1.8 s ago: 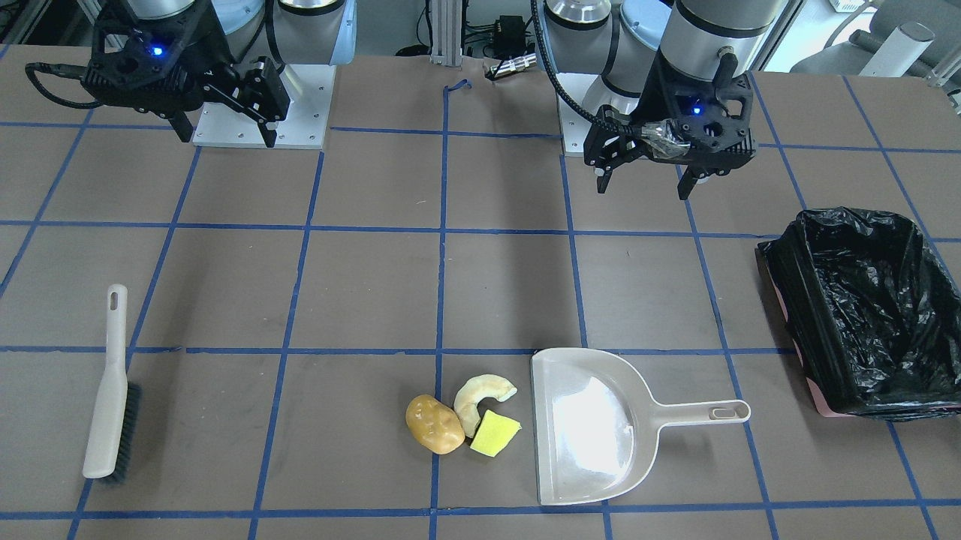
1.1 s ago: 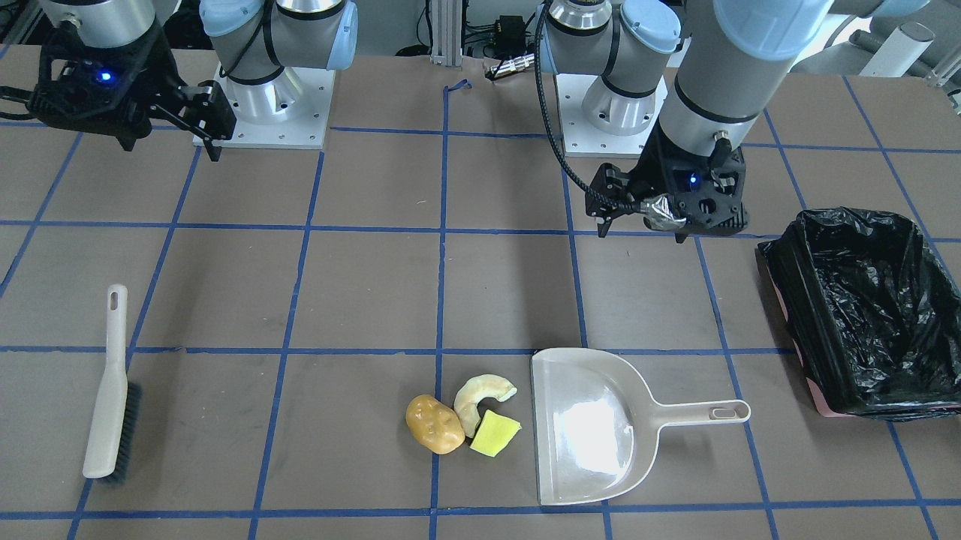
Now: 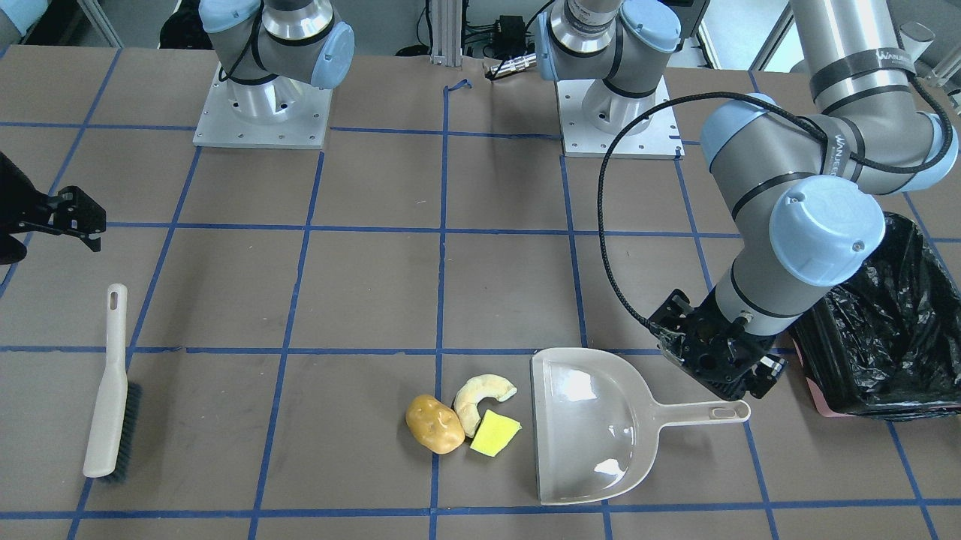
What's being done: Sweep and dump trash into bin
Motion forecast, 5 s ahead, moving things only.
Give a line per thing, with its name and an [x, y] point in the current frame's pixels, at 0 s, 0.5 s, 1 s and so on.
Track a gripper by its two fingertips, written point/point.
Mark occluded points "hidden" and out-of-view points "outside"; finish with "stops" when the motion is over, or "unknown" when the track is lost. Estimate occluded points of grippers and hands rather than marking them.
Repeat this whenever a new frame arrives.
white hand brush: [111, 399] [111, 399] [111, 399] [111, 399] [111, 399] [111, 399] [111, 399] [113, 399] [116, 398] [120, 398] [160, 399]
robot's left gripper: [718, 388]/[661, 346] [720, 429]/[688, 369] [708, 433]/[688, 373] [694, 437]/[677, 379] [692, 435]/[677, 380] [690, 424]/[683, 399] [689, 423]/[683, 402] stops
robot's right gripper: [97, 248]/[17, 259] [126, 284]/[55, 300] [126, 305]/[63, 321] [134, 310]/[74, 324] [138, 312]/[82, 325] [137, 313]/[89, 323] [137, 314]/[95, 324] [143, 317]/[103, 326] [139, 319]/[105, 327] [131, 321]/[114, 325] [136, 321]/[118, 324]

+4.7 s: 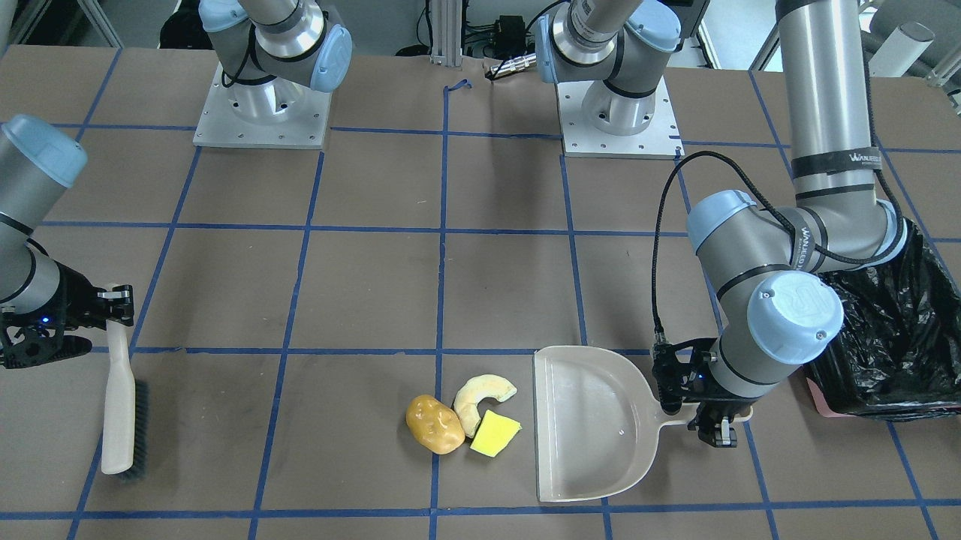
white hand brush: [122, 397] [184, 401] [246, 404] [300, 402] [345, 398] [390, 393] [425, 388] [465, 388] [506, 385] [545, 380] [561, 380]
brown potato: [434, 424] [434, 424] [434, 424] [435, 425] [437, 425] [439, 426] [458, 431] [495, 442] [538, 448] [579, 447] [597, 450]
pale crescent-shaped food piece: [480, 397] [480, 397] [480, 397] [480, 397] [480, 397] [480, 397] [489, 396] [508, 394] [538, 393] [575, 393] [589, 394]
yellow sponge piece: [495, 434] [495, 434] [495, 434] [496, 434] [497, 434] [498, 434] [520, 424] [538, 400] [563, 387] [598, 389] [612, 392]
robot's right gripper: [131, 320]/[114, 324] [151, 327]/[134, 329] [249, 332]/[231, 333] [339, 312]/[323, 311] [386, 301]/[370, 299] [416, 307]/[400, 306] [446, 311]/[430, 310] [480, 310]/[464, 309] [524, 315]/[509, 314] [562, 305]/[546, 304] [585, 293]/[569, 292]

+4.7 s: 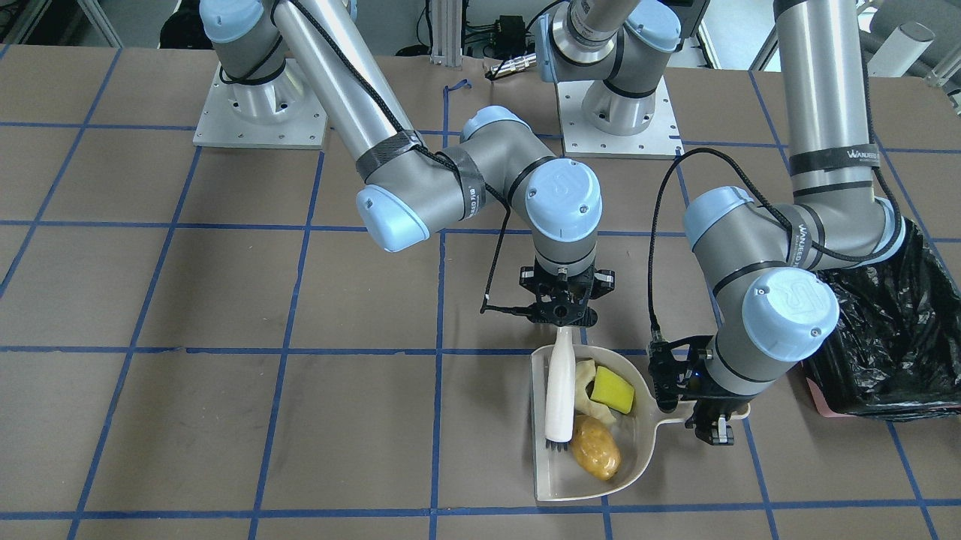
white hand brush: [560, 378] [561, 381] [477, 388] [381, 392] [278, 389] [176, 386] [95, 387] [96, 400] [98, 409] stops
beige dustpan: [604, 420] [604, 420] [602, 422] [622, 411] [709, 359] [797, 308] [877, 260] [926, 227] [959, 210] [951, 238] [943, 267]
brown potato: [595, 447] [599, 452] [598, 455] [621, 444] [716, 393] [812, 343] [887, 303] hidden hidden hidden hidden
pale crescent-shaped food piece: [589, 393] [590, 394] [586, 395] [603, 384] [685, 332] [768, 281] [847, 234] [913, 202] [951, 193] [915, 241] [879, 289]
yellow sponge piece: [611, 390] [612, 393] [612, 394] [631, 382] [716, 329] [800, 276] [866, 234] hidden hidden hidden hidden
robot's left gripper: [687, 426]/[683, 405] [687, 426]/[683, 405] [686, 426]/[682, 405] [687, 424]/[682, 403] [713, 393]/[707, 371] [836, 323]/[825, 300] outside outside outside outside outside
robot's right gripper: [574, 299]/[558, 297] [580, 297]/[564, 296] [538, 307]/[521, 305] [399, 287]/[381, 285] [212, 274]/[192, 272] [143, 287]/[123, 287] [120, 304]/[101, 304] [121, 324]/[102, 324] [127, 327]/[109, 327] stops

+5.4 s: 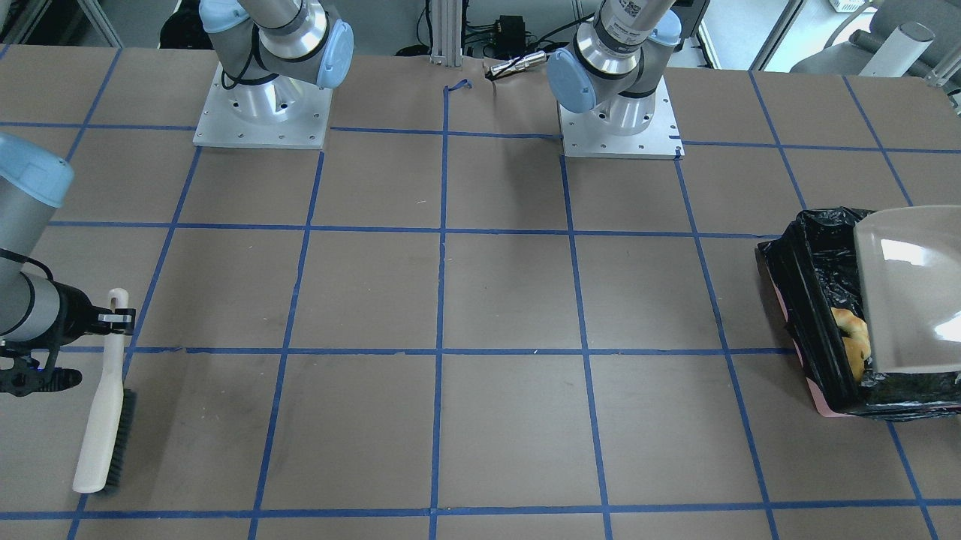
white hand brush: [105, 408] [110, 408] [113, 406] [116, 398] [118, 391] stops
beige dustpan: [937, 288] [821, 341] [727, 382] [675, 403] [623, 425] [613, 430] stops
robot's left gripper: outside [955, 359]/[949, 336] [802, 401]/[797, 379] [725, 427]/[721, 406] [702, 435]/[698, 414] [700, 438]/[696, 416] [694, 437]/[690, 416] [699, 450]/[687, 396] [711, 409]/[687, 351] [712, 336]/[674, 280] [737, 274]/[682, 229]
robot's right gripper: [132, 328]/[114, 329] [132, 328]/[114, 328] [137, 326]/[114, 326] [122, 329]/[82, 328] [90, 304]/[13, 301] [125, 245]/[40, 236] [186, 219]/[99, 213] [229, 206]/[145, 206] [246, 202]/[163, 205] stops

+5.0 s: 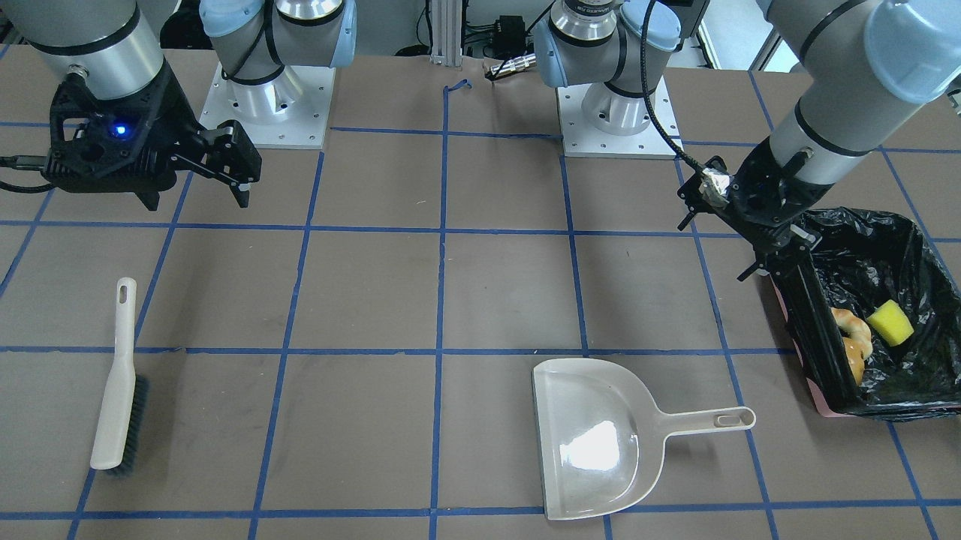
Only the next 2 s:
robot's left gripper: [735, 277]/[681, 231] [753, 235]/[687, 215] [732, 213]/[667, 215] [706, 214]/[638, 220] [730, 219]/[662, 226]

